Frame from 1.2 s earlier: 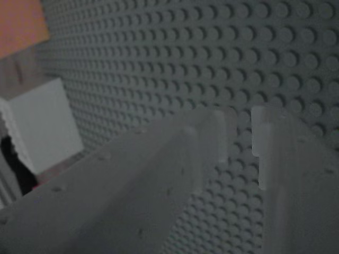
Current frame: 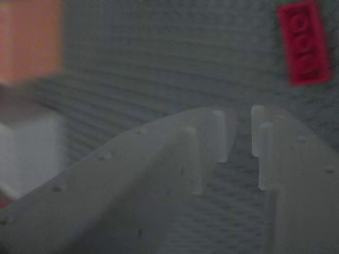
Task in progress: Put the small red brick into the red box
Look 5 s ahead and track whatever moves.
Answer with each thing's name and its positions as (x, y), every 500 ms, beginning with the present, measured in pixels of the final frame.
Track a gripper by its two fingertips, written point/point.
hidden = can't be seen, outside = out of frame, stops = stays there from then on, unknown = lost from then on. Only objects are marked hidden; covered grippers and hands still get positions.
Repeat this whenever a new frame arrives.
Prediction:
small red brick: (305, 43) (245, 64) (210, 93) (210, 134) (215, 137) (219, 140) (217, 139) (216, 138) (216, 138) hidden hidden
white robot gripper: (230, 117)/(254, 115) (148, 114)/(254, 115) (101, 112)/(254, 115) (106, 112)/(254, 115) (146, 113)/(255, 115) (178, 114)/(255, 115) (177, 114)/(255, 115) (176, 114)/(254, 115) (189, 115)/(254, 115) (223, 117)/(254, 115) (230, 117)/(254, 115)

